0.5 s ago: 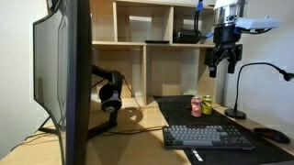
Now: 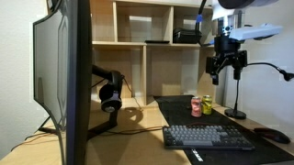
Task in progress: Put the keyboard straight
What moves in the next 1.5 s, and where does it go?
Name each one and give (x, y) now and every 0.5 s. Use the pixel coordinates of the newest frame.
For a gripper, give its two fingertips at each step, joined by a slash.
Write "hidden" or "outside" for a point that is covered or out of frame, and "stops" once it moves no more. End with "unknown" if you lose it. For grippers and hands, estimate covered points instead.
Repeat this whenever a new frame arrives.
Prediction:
robot gripper: (216, 84)/(237, 79) (243, 119)/(274, 113) (242, 124)/(275, 121) (240, 132)/(277, 132)

